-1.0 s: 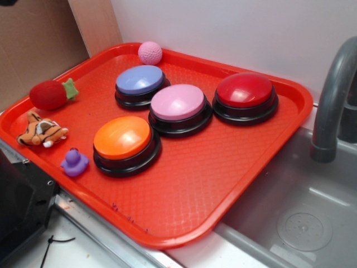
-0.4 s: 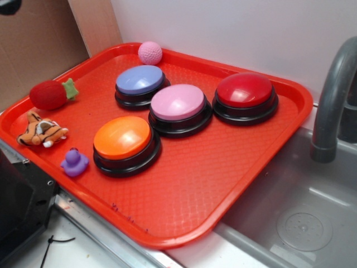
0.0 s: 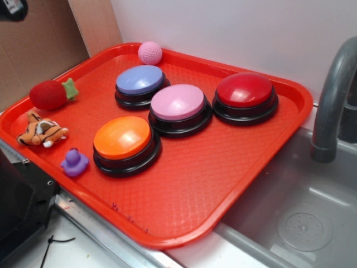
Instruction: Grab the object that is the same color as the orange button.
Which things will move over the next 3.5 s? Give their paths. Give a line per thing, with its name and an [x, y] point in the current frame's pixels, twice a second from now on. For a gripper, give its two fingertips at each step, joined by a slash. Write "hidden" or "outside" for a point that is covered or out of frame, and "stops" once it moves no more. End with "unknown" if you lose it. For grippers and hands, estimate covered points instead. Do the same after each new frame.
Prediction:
orange plush tiger: [42, 131] [42, 131] [42, 131] [43, 131] [44, 130] [42, 132] [32, 124] [29, 90]
robot's right gripper: outside/[16, 16] outside/[28, 47] [4, 83]/[46, 83] [16, 114]/[57, 113] [35, 135]/[71, 131] [40, 134]/[72, 133] [28, 121]/[53, 121] [34, 81]/[51, 82]

